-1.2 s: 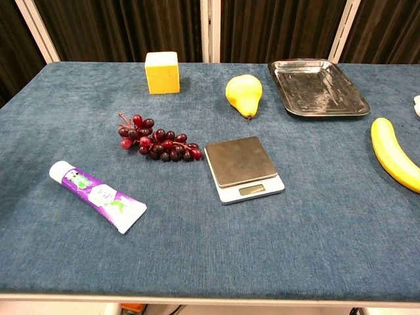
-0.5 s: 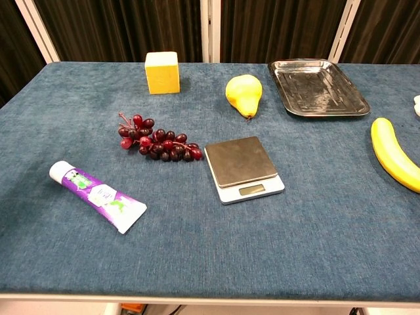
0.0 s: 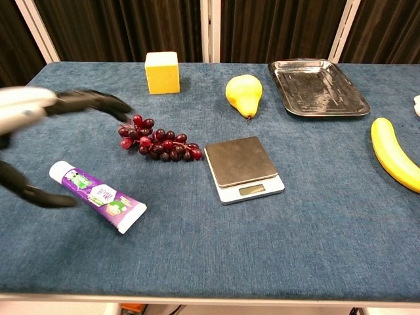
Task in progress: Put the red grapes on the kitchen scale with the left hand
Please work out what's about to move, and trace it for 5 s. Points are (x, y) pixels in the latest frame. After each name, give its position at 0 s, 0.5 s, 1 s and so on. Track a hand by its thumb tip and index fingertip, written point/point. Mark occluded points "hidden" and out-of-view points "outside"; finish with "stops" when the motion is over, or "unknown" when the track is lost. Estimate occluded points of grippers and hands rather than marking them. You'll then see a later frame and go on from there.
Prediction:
left robot hand: (75, 202)/(130, 110) (159, 215)/(209, 144) (175, 238)/(223, 169) (193, 243)/(237, 175) (197, 244)/(240, 179) (195, 243)/(237, 178) (194, 247)/(237, 183) (185, 221)/(227, 151) (157, 166)/(190, 99) (151, 156)/(177, 100) (155, 164)/(174, 125)

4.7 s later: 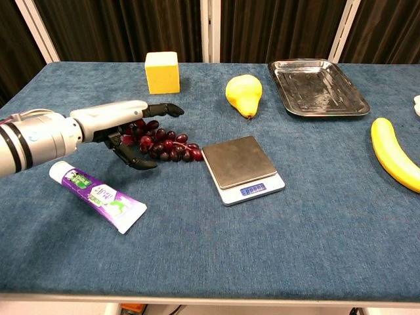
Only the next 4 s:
bunch of red grapes: (159, 141) (146, 145) (165, 129) (221, 133) (242, 147) (243, 155) (238, 161) (233, 165) (233, 165)
left robot hand: (156, 165)/(182, 113) (155, 164)/(168, 133) (177, 147)/(187, 118) (228, 150)/(244, 117) (245, 163)/(261, 132) (250, 173)/(276, 130) (244, 185)/(285, 119) (236, 169)/(282, 94) (93, 108)/(125, 18)

